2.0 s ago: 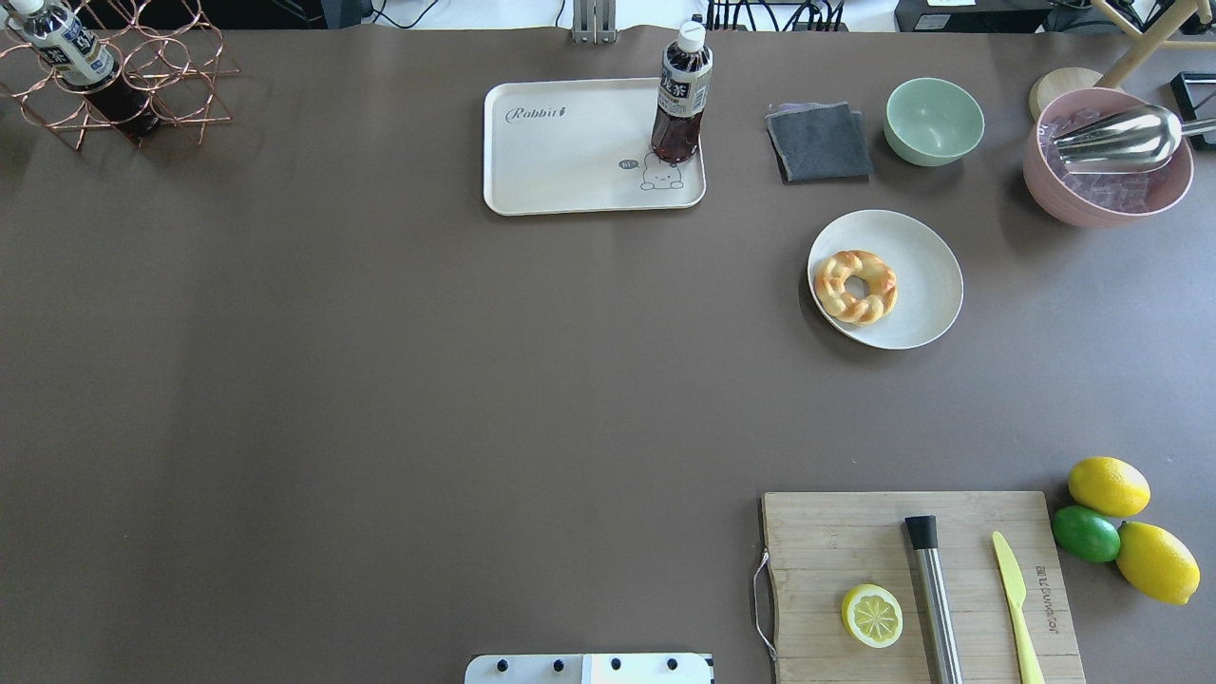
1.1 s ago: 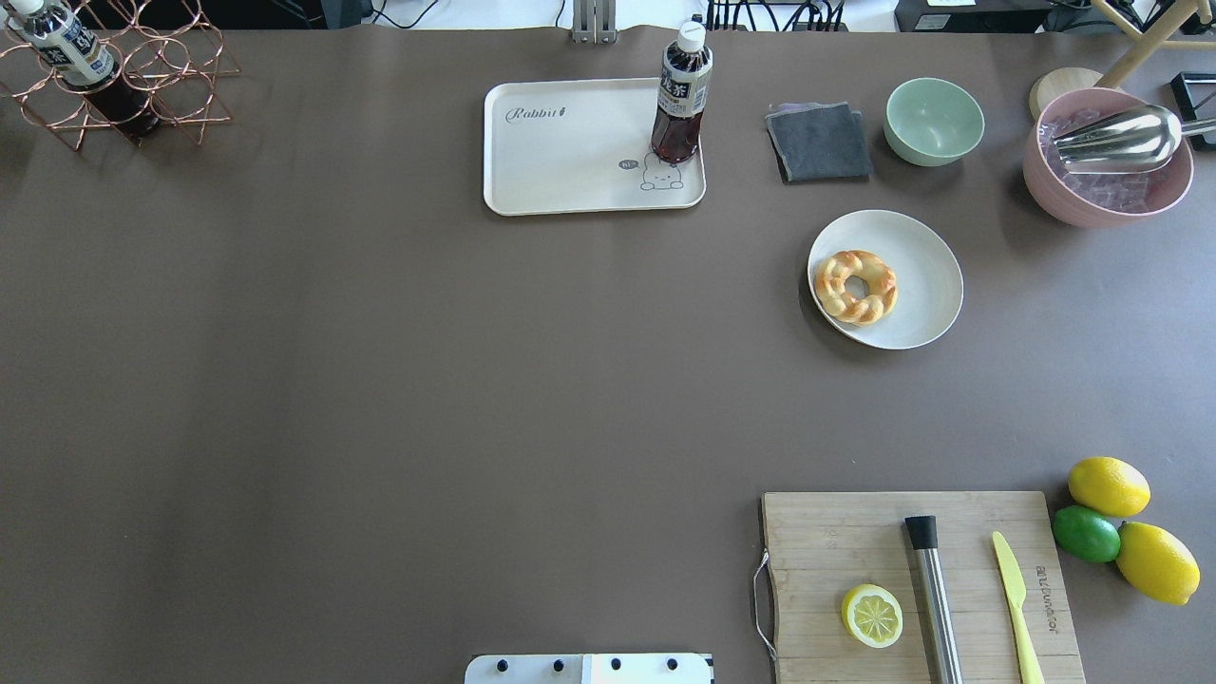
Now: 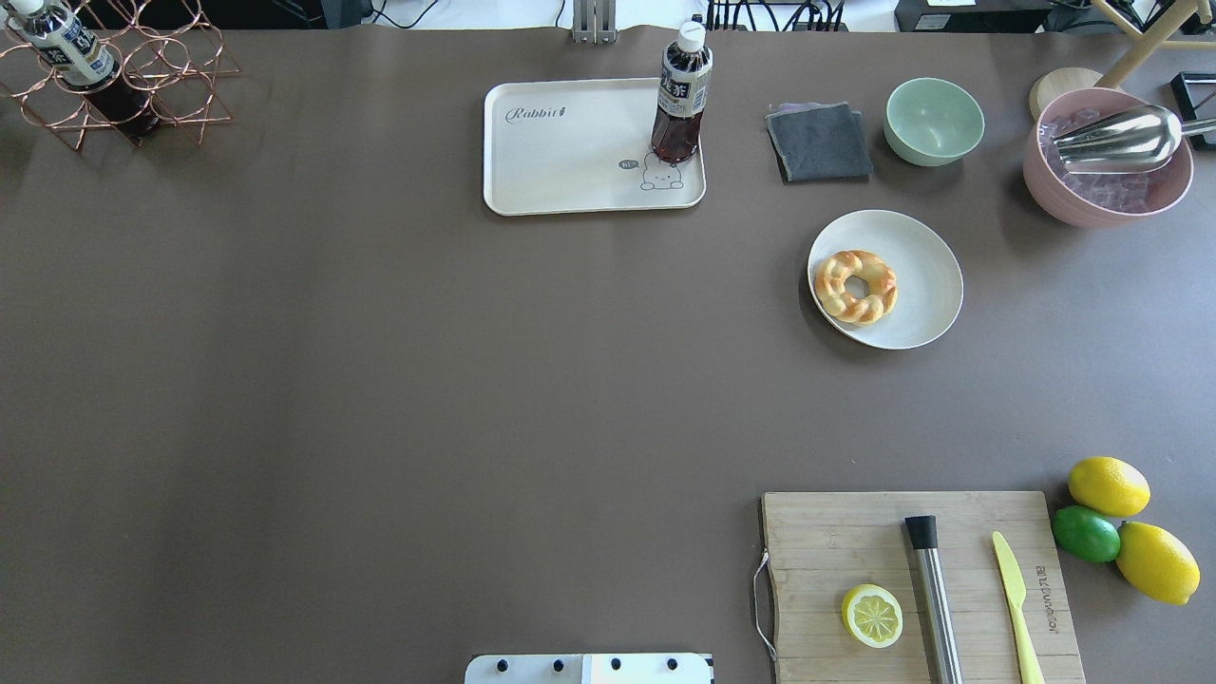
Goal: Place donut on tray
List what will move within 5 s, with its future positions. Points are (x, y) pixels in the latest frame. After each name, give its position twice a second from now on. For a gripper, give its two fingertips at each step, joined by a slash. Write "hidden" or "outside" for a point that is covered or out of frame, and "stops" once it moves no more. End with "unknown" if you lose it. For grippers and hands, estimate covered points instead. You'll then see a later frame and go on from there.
golden twisted donut: (855, 287) (855, 287) (855, 287) (855, 287) (855, 287) (855, 287) (832, 304) (733, 277) (562, 264) (394, 266) (263, 259)
round white plate: (885, 279) (885, 279) (885, 279) (885, 279) (885, 279) (885, 279) (861, 293) (761, 267) (583, 257) (412, 263) (277, 257)
robot's left gripper: outside outside outside outside outside outside outside outside outside outside/(42, 172) (68, 212)/(123, 195)
robot's right gripper: outside outside (1141, 233)/outside (990, 263)/(1057, 249) (939, 286)/(994, 280) (930, 298)/(964, 297) (928, 291)/(931, 291) (862, 266)/(865, 267) (683, 266)/(686, 267) (524, 286)/(527, 287) (390, 287)/(394, 289)

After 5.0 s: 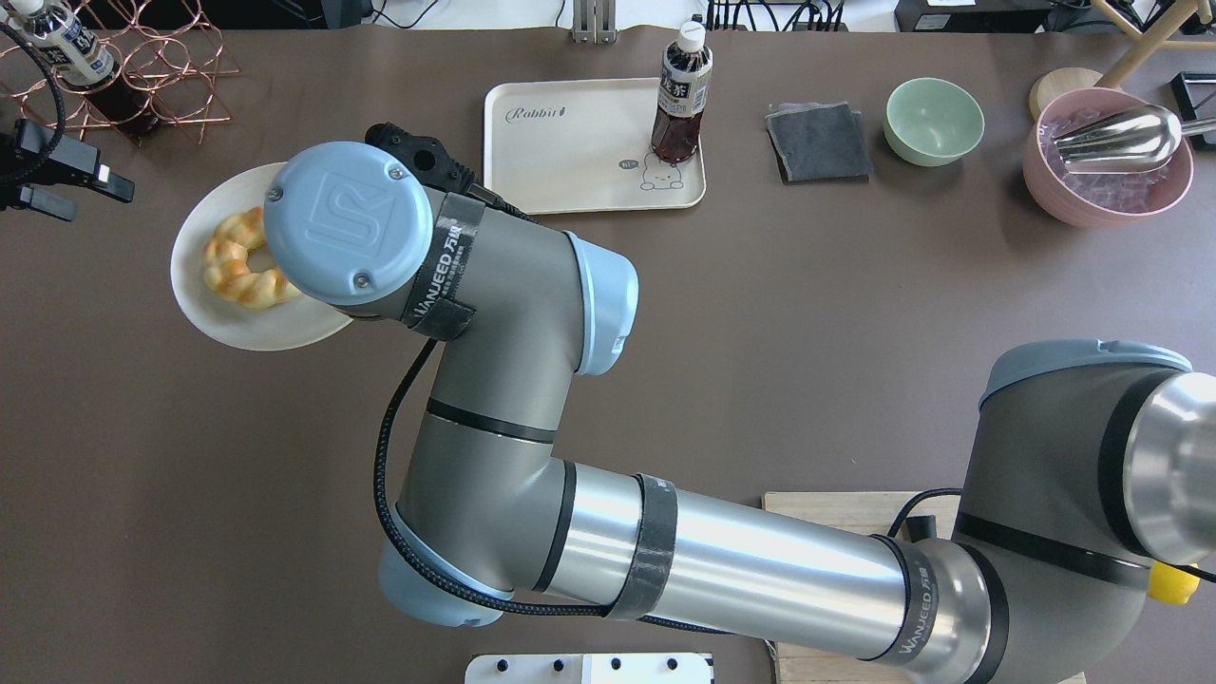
golden twisted donut: (255, 258) (228, 257) (226, 255) (229, 244) (231, 240) (234, 241) (244, 241) (250, 241) (257, 249) (292, 207) (351, 136)
round white plate: (268, 256) (241, 255) (238, 253) (241, 246) (242, 244) (245, 247) (254, 256) (256, 253) (259, 254) (298, 211) (359, 138)
robot's left gripper: (72, 213)/(127, 196) (112, 224)/(163, 211) (135, 238)/(179, 228) (155, 254)/(178, 250) (155, 257)/(175, 254) (167, 254)/(170, 254) (179, 247)/(181, 247) (182, 252)/(184, 252) (181, 263)/(183, 262) (216, 226)/(218, 225) (280, 157)/(282, 156)
robot's right gripper: (385, 287)/(389, 289) (345, 285)/(348, 287) (339, 284)/(342, 286) (342, 276)/(345, 278) (344, 273)/(347, 274) (343, 272)/(347, 274) (343, 270)/(347, 272) (328, 258)/(366, 276) (321, 241)/(409, 281) (386, 215)/(476, 255) (560, 182)/(646, 199)

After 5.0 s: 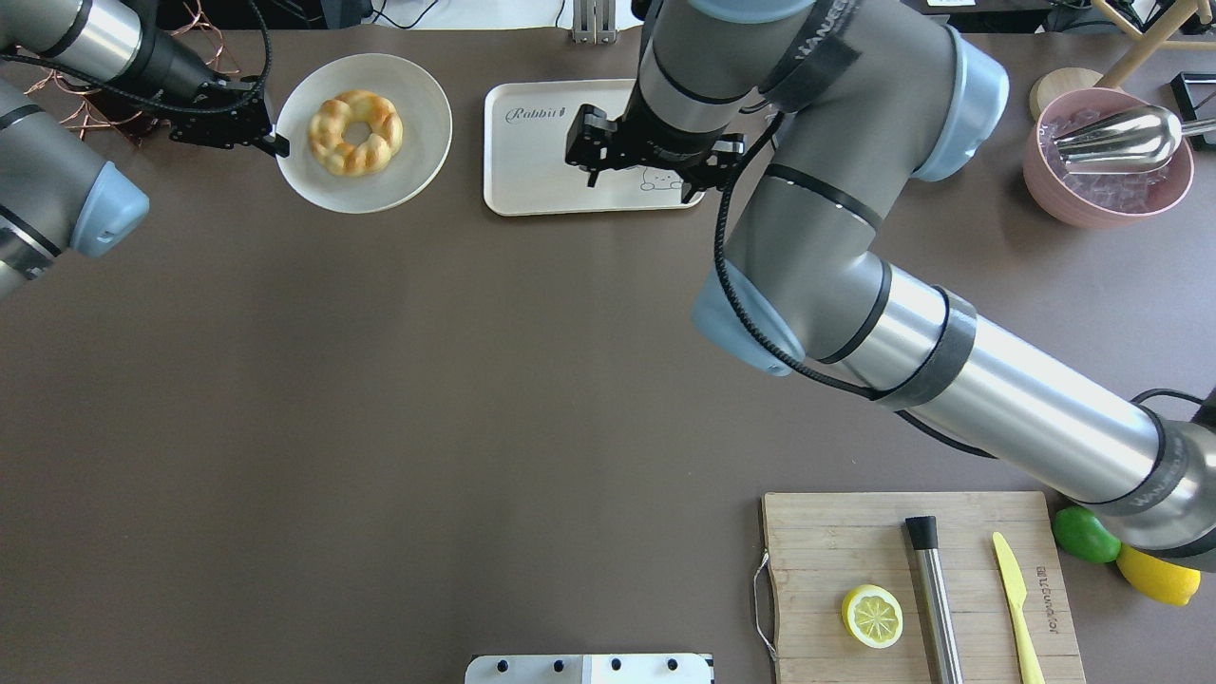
golden twisted donut: (355, 131) (431, 106) (506, 105) (548, 127) (568, 141) stops
round white plate: (363, 133) (442, 106) (517, 101) (556, 121) (575, 135) stops
robot's left gripper: (284, 153)/(286, 152) (365, 126)/(367, 125) (444, 123)/(446, 122) (487, 146)/(489, 145) (510, 157)/(514, 156) (431, 139)/(480, 121) (233, 138)/(299, 124) outside/(31, 136) outside outside outside
robot's right gripper: (572, 179)/(657, 196) (770, 143)/(848, 146) (1041, 162)/(1108, 150) outside outside outside outside outside stops

